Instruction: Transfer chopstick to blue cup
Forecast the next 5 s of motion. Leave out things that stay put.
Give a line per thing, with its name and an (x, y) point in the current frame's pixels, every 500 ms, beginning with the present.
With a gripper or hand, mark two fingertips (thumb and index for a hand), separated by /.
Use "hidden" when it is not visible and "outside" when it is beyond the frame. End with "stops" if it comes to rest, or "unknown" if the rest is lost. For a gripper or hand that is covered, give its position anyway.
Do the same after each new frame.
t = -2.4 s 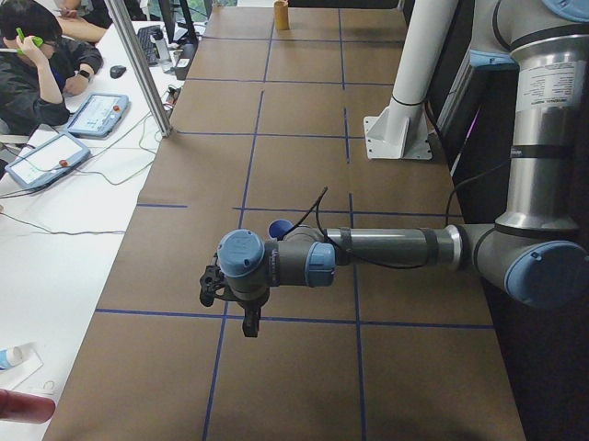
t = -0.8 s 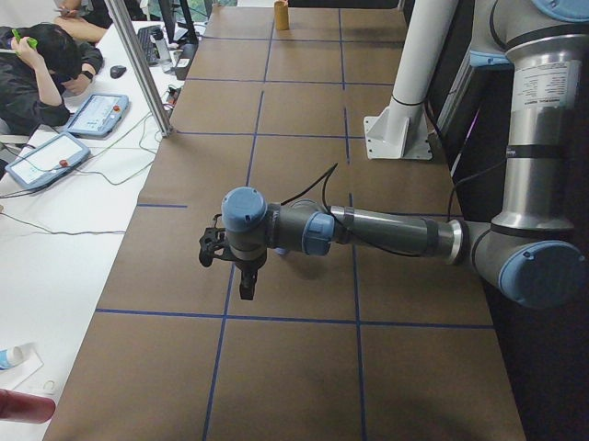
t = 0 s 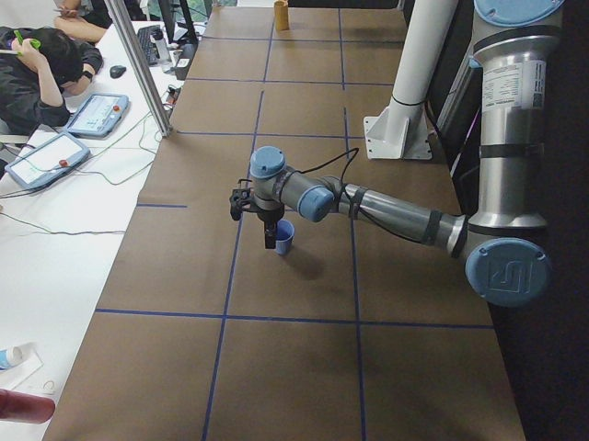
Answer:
blue cup: (283, 237) (283, 237) (283, 237) (283, 218) (285, 180) (287, 141) (287, 125) (287, 118) (288, 121) stops
robot's left gripper: (271, 247)/(273, 222) (278, 255)/(279, 231) (283, 257)/(284, 234) (282, 248)/(283, 244) (284, 220)/(284, 218) (284, 148)/(284, 147) (295, 117)/(295, 116) (290, 121)/(290, 120) (291, 123)/(290, 122) (287, 125)/(284, 111) (278, 118)/(275, 101)

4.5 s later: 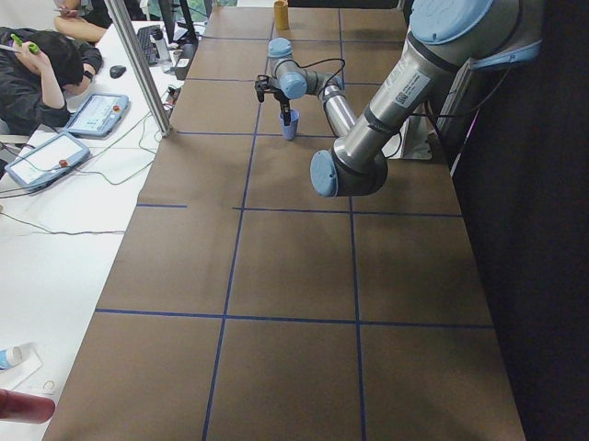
robot's left gripper: (287, 125)/(285, 112) (278, 118)/(275, 101) (276, 119)/(273, 102) (277, 117)/(275, 100) (278, 119)/(276, 101) (279, 122)/(277, 104) (276, 121)/(274, 103) (277, 120)/(275, 102) (279, 121)/(276, 102) (271, 139)/(270, 119) (249, 186)/(255, 165)
robot's right gripper: outside outside outside outside (288, 3)/outside (292, 6)/(295, 2) (291, 4)/(292, 3) outside outside outside outside

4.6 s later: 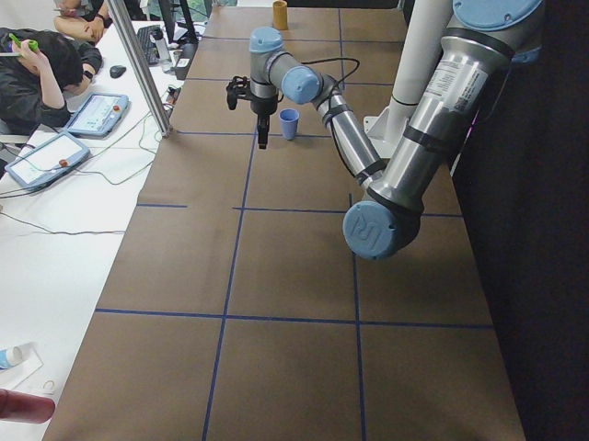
pink chopstick: hidden hidden hidden (281, 52) (289, 82) (291, 96) (292, 104) (294, 110) (296, 115) stops
robot's left gripper: (264, 148)/(265, 128) (247, 195)/(255, 174) (240, 239)/(251, 214) (232, 269)/(244, 241) (231, 271)/(244, 243) (231, 273)/(243, 244) (230, 274)/(243, 245) (230, 274)/(243, 245) (233, 282)/(245, 253) (239, 312)/(251, 279) (237, 313)/(248, 280)
robot's right gripper: outside outside (289, 9)/(289, 9) (297, 47)/(297, 46) (302, 74)/(303, 74) (304, 90)/(305, 89) (303, 95)/(304, 94) (298, 98)/(304, 89) (285, 65)/(291, 57) (277, 32)/(279, 23) (277, 16)/(278, 7)

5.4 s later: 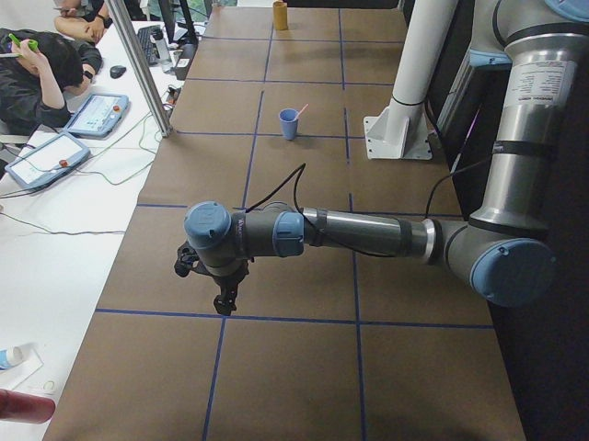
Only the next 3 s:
hand on the left: (13, 43)/(25, 40) (14, 43)/(26, 40) (15, 43)/(27, 40) (16, 43)/(28, 40) (17, 42)/(29, 40) (23, 43)/(35, 41) (30, 44)/(42, 42)
robot's left gripper: (233, 308)/(245, 275) (233, 308)/(245, 275) (236, 311)/(247, 278) (242, 320)/(252, 287) (250, 330)/(259, 295) stops

